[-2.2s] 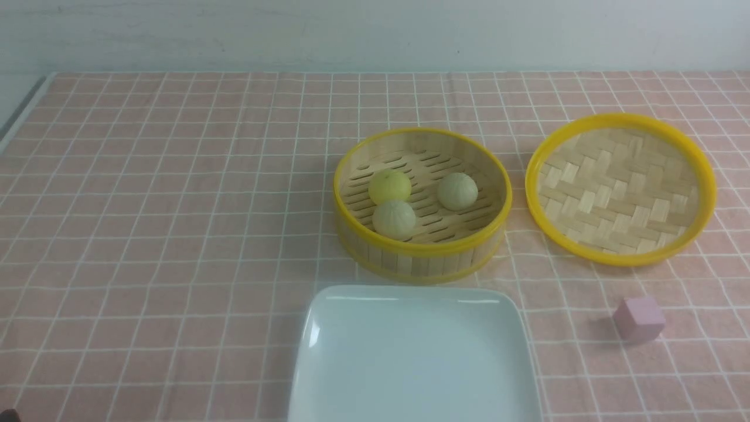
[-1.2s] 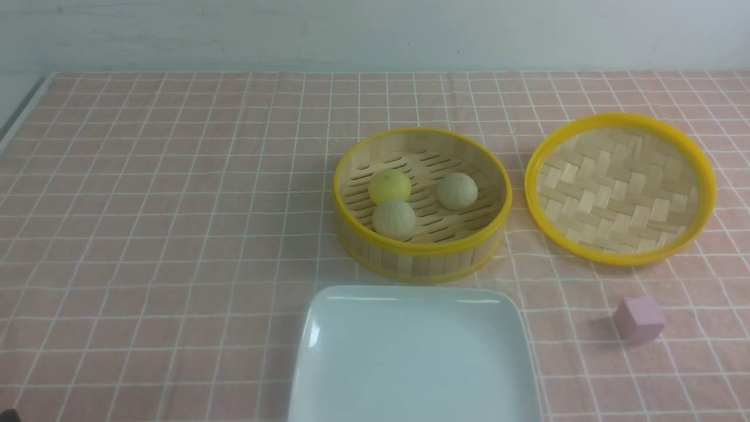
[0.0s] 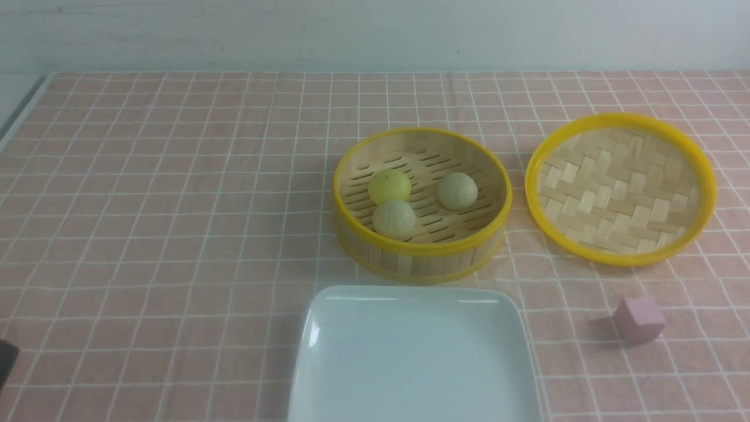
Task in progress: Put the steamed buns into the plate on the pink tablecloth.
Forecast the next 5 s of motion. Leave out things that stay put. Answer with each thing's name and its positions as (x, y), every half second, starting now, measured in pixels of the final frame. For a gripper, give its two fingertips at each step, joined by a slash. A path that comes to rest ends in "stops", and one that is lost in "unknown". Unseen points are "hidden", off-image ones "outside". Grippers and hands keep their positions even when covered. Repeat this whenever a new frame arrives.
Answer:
white steamed bun: (457, 191) (457, 191) (456, 192) (454, 193) (474, 187) (494, 256) (478, 374) (488, 372) (496, 372) stops
robot's left gripper: (1, 355)/(4, 351) outside (120, 405)/(122, 404) (118, 392)/(122, 390) (116, 392)/(123, 388) (115, 392)/(124, 387) (114, 392)/(125, 387) (112, 386)/(125, 380) (220, 257)/(220, 257) (380, 206)/(400, 203) (380, 213)/(385, 214)
robot's right gripper: outside (661, 408)/(662, 408) (488, 305)/(501, 302) (459, 183)/(488, 173) (466, 184)/(469, 183) (477, 287)/(480, 286) (454, 362)/(487, 347) (722, 305)/(724, 303) outside outside outside

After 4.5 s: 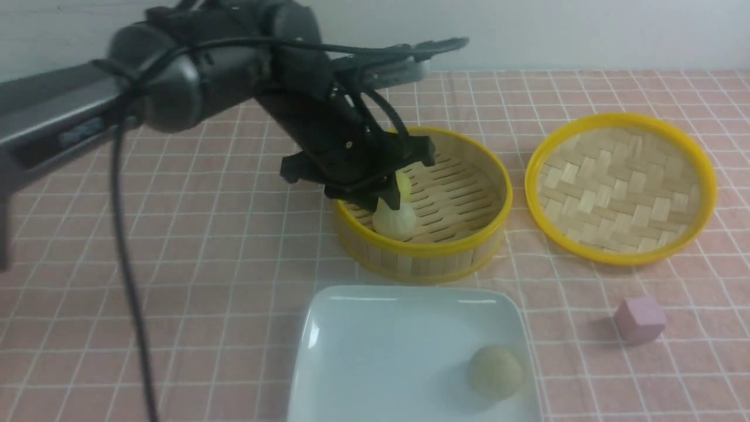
white steamed bun: (394, 219) (383, 213) (353, 125) (343, 274) (374, 338) (374, 338) (374, 338) (374, 338) hidden hidden hidden
yellow steamed bun: (389, 188) (389, 188) (389, 188) (389, 188) hidden hidden (387, 163) (381, 103) (377, 175) (375, 335) (374, 402)
robot's left gripper: (380, 206)/(400, 203) (380, 213)/(385, 214) (312, 34)/(316, 34) (347, 285)/(350, 285) (366, 296)/(400, 294) (389, 156)/(418, 152) (381, 180)/(409, 179) (405, 132)/(407, 132) (359, 203)/(362, 204) (387, 401)/(391, 402) (360, 377)/(399, 390)

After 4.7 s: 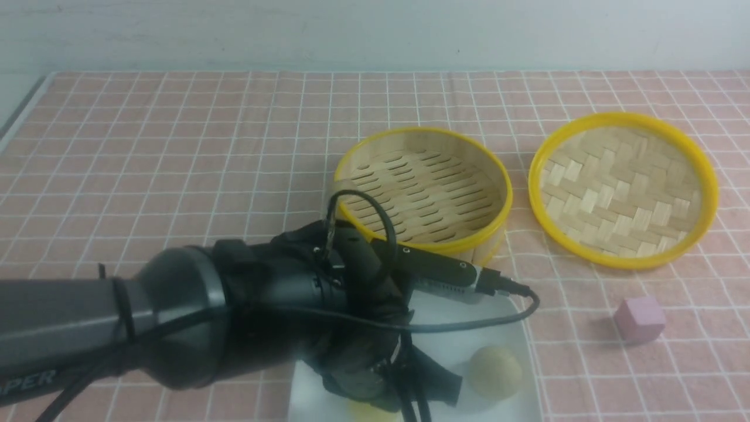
robot's left gripper: (372, 384)/(389, 390) (358, 377)/(401, 390) (358, 377)/(401, 390) (358, 376)/(401, 390) (362, 376)/(399, 387) (365, 376)/(395, 386) (376, 355)/(380, 356) (236, 308)/(237, 308) (231, 307)/(232, 308) (224, 355)/(227, 358) (151, 361)/(156, 364)

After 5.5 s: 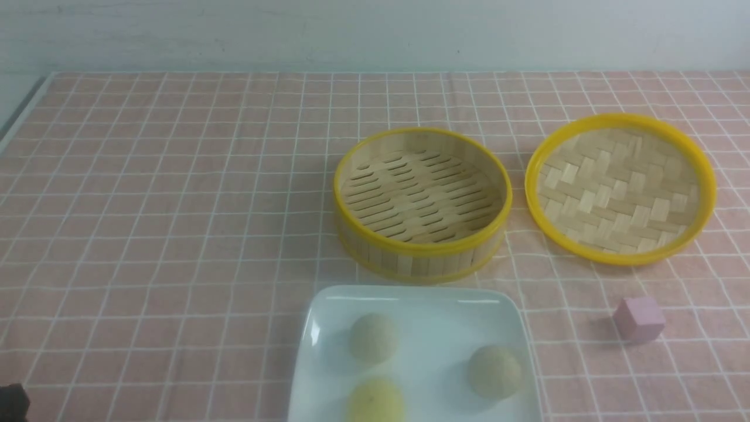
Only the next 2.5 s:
robot's left gripper: (9, 397)/(17, 396) outside stops

